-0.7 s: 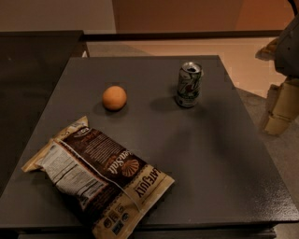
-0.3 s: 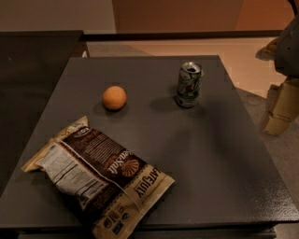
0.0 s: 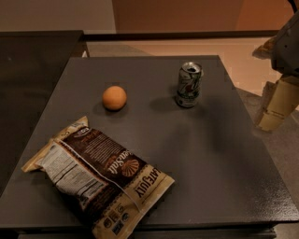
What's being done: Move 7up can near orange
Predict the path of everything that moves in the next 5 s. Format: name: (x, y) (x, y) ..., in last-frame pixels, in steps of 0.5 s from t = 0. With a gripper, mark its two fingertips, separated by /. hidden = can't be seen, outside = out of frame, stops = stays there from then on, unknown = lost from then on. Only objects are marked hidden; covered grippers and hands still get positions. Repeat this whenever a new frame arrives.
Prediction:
7up can: (189, 85) (189, 85) (189, 85) (189, 85) (189, 85) (189, 85) (189, 83) (186, 80) (171, 77) (156, 75) (144, 76)
robot gripper: (258, 134)/(253, 55) (239, 118)/(246, 50) (224, 107)/(236, 49) (210, 100)/(224, 51) (196, 98)/(209, 55) (187, 95)/(196, 60) (183, 89)/(190, 65) (179, 83)/(186, 67) (164, 80)/(171, 64) (149, 78)/(156, 63) (138, 78)/(145, 63)

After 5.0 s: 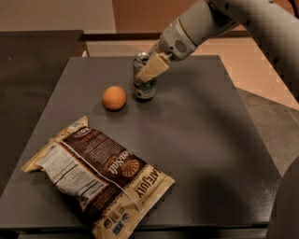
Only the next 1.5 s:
7up can: (144, 76) (142, 78) (139, 80) (138, 81)
robot gripper: (138, 78)/(145, 63) (135, 81)/(143, 66) (132, 84)/(140, 68) (130, 86)/(138, 70)

